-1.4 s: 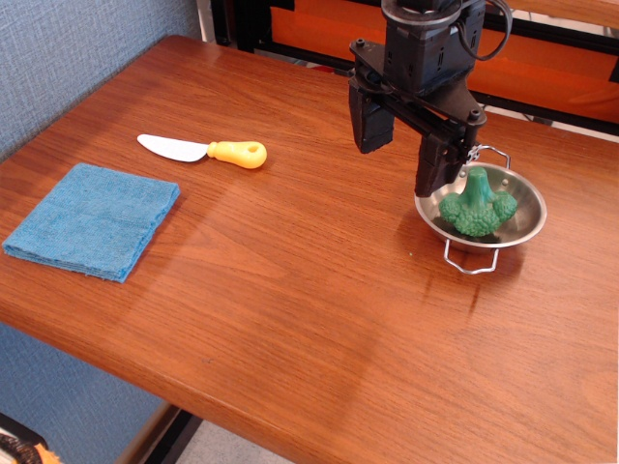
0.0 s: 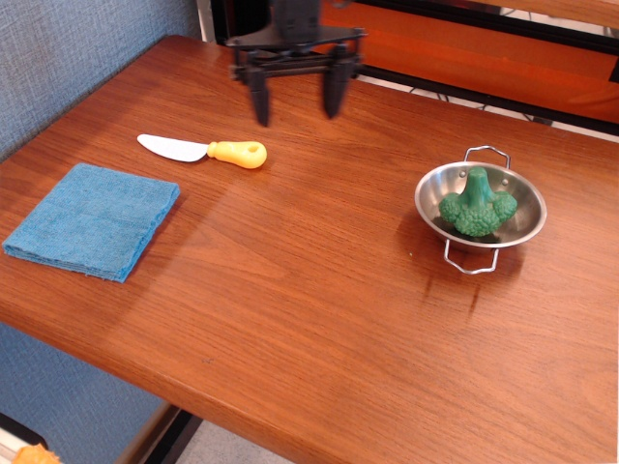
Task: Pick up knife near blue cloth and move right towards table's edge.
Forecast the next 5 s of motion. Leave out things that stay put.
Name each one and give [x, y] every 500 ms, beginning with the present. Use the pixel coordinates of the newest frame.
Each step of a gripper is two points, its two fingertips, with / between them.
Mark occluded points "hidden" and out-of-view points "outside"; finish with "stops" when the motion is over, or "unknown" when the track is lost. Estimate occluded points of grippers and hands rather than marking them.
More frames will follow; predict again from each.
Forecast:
toy knife with yellow handle: [203, 151] [203, 151] [203, 151] [203, 151] [201, 153] [209, 149] [244, 152] [299, 246] [340, 316] [362, 344] [368, 343]
black robot gripper: [263, 125]/[332, 117] [241, 142]/[283, 119] [233, 156]/[258, 124] [234, 175]/[257, 143] [229, 171]/[245, 150] [233, 169]/[252, 147] [256, 180]/[285, 160] [310, 285]/[343, 262] [357, 364]/[392, 338] [383, 395]/[419, 367] [377, 388]/[430, 352]

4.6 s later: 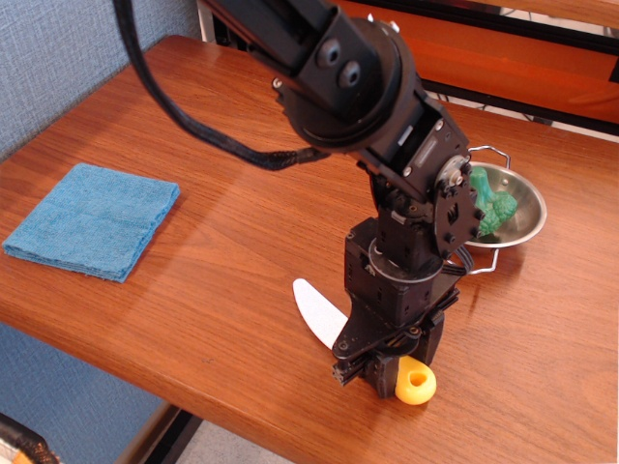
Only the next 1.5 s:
black robot gripper: [385, 395]/[422, 367] [374, 386]/[432, 348] [316, 306]/[390, 282] [229, 218]/[308, 212]

